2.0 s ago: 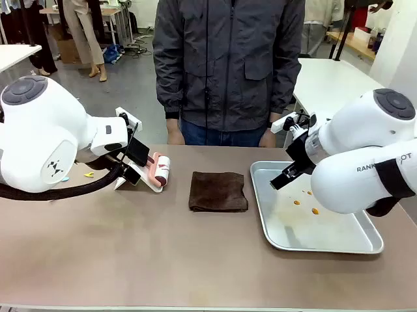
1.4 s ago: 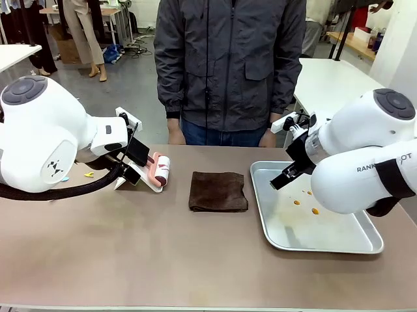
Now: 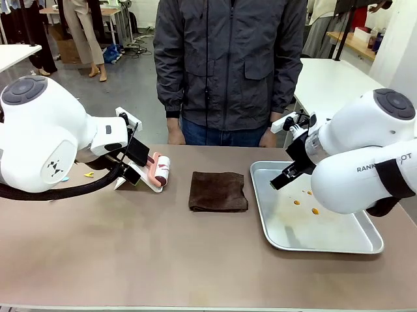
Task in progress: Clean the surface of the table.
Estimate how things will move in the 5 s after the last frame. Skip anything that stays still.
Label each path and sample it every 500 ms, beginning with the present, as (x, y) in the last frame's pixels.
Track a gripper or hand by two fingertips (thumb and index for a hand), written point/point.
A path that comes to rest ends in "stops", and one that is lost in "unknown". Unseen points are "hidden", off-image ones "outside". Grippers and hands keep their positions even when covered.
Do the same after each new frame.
robot's left gripper: (136, 183)/(113, 168) (138, 185)/(115, 171) (111, 181)/(91, 174) (24, 161)/(17, 168) outside outside outside (20, 120)/(18, 143) (85, 107)/(68, 128) (105, 123)/(84, 140) (105, 123)/(85, 139)
robot's right gripper: (294, 170)/(273, 184) (297, 177)/(276, 191) (320, 187)/(297, 187) (378, 182)/(367, 157) outside outside outside (369, 163)/(361, 135) (296, 164)/(277, 143) (260, 183)/(236, 165) (258, 182)/(234, 165)

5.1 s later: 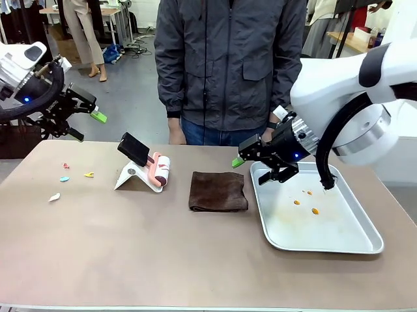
robot's left gripper: (105, 123)/(85, 139) (120, 122)/(99, 138) (134, 132)/(114, 148) (139, 134)/(118, 150) (138, 141)/(117, 156) (137, 141)/(117, 157) (136, 141)/(117, 157) (136, 142)/(118, 158) (138, 138)/(120, 155) (135, 145)/(130, 150) (135, 144)/(131, 148)
robot's right gripper: (258, 182)/(234, 165) (253, 181)/(228, 168) (251, 173)/(224, 162) (247, 174)/(219, 166) (244, 177)/(216, 173) (242, 184)/(213, 182) (247, 188)/(219, 185) (248, 192)/(220, 189) (247, 193)/(220, 190) (235, 193)/(226, 192) (231, 192)/(225, 191)

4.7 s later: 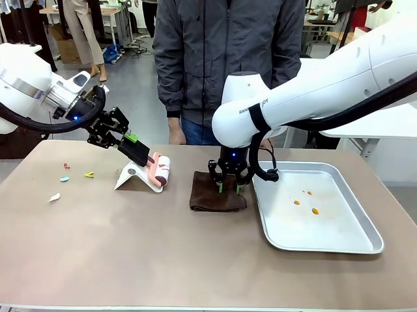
pink lint roller with black handle: (147, 161) (149, 160) (148, 156) (137, 148) (111, 136) (77, 124) (39, 150) (23, 153) stops
brown cloth: (218, 192) (217, 192) (216, 190) (213, 179) (222, 163) (262, 156) (321, 156) (352, 166) stops
hand on the right: (259, 148)/(264, 155) (259, 148)/(264, 155) (259, 148)/(264, 155) (259, 148)/(264, 155) (259, 147)/(263, 154) (257, 147)/(262, 154) (257, 147)/(262, 154) (257, 147)/(262, 154) (256, 147)/(261, 154) (256, 146)/(261, 154) (255, 130)/(258, 141)
robot's left gripper: (135, 143)/(130, 148) (135, 144)/(131, 148) (135, 144)/(131, 148) (120, 133)/(118, 138) (90, 121)/(89, 127) (44, 107)/(46, 115) (6, 143)/(8, 149) outside outside stops
robot's right gripper: (233, 193)/(224, 191) (229, 192)/(227, 191) (229, 192)/(226, 191) (222, 173)/(220, 171) (214, 137)/(213, 135) (273, 144)/(274, 141) (335, 141)/(337, 138) (362, 154)/(364, 151) stops

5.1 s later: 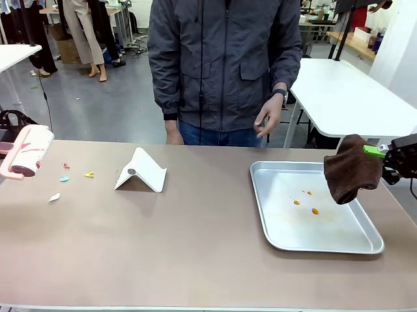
brown cloth: (351, 168) (351, 168) (351, 168) (341, 178) (334, 181) (341, 183) (338, 191) (327, 197) (309, 198) (291, 198) (290, 198)
hand on the left: (182, 146)/(177, 153) (182, 146)/(177, 153) (182, 146)/(177, 153) (182, 146)/(177, 153) (182, 146)/(177, 153) (183, 146)/(177, 153) (183, 146)/(178, 153) (182, 147)/(177, 154) (175, 150)/(170, 158) (169, 154)/(164, 161) (169, 158)/(163, 165)
hand on the right: (255, 125)/(257, 136) (270, 129)/(290, 148) (269, 129)/(289, 148) (269, 129)/(288, 148) (268, 129)/(288, 148) (268, 130)/(288, 149) (268, 131)/(287, 150) (266, 133)/(284, 151) (261, 140)/(273, 153) (255, 147)/(262, 156) (256, 152)/(261, 160)
robot's right gripper: (362, 154)/(364, 150) (362, 154)/(364, 150) (362, 154)/(364, 150) (355, 160)/(356, 157) (335, 173)/(334, 172) (348, 171)/(345, 171) (341, 184)/(338, 184) (318, 193)/(316, 193) (294, 195)/(292, 194) (277, 194)/(275, 193) (286, 196)/(284, 195)

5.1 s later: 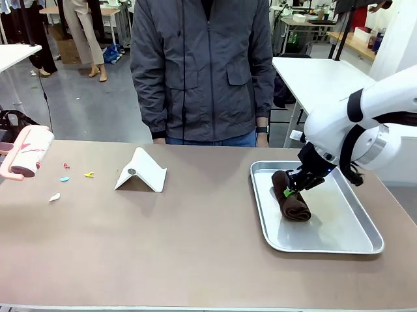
brown cloth: (291, 198) (304, 194) (323, 194) (323, 190) (319, 179) (333, 170) (375, 172) (373, 175) stops
hand on the left: (169, 159)/(164, 166) (169, 151)/(164, 159) (178, 148)/(173, 155) (186, 147)/(181, 154) (187, 147)/(181, 154) (189, 147)/(184, 154) stops
robot's right gripper: (288, 196)/(286, 195) (303, 192)/(301, 192) (325, 193)/(323, 193) (329, 190)/(326, 189) (311, 170)/(310, 168) (340, 156)/(341, 153) (384, 159)/(386, 156) (383, 162)/(385, 159) stops

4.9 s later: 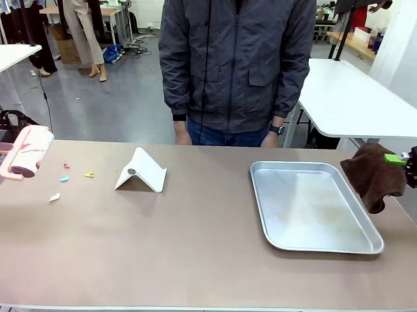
pink lint roller with black handle: (22, 152) (17, 157) (18, 167) (21, 179) (24, 179) (32, 177) (43, 174) (54, 172) (63, 170) (69, 171) (68, 172)
blue paper scrap: (65, 179) (65, 179) (65, 179) (65, 179) (65, 179) (65, 179) hidden hidden hidden (92, 164) hidden
white paper scrap: (55, 197) (55, 197) (55, 197) (55, 197) (55, 197) (55, 197) hidden (87, 184) (92, 186) (98, 188) (93, 187)
robot's left gripper: outside outside outside outside outside (3, 168)/(1, 173) (19, 167)/(17, 172) (34, 163)/(32, 167) (43, 160)/(40, 165) (51, 161)/(49, 166) (48, 160)/(46, 165)

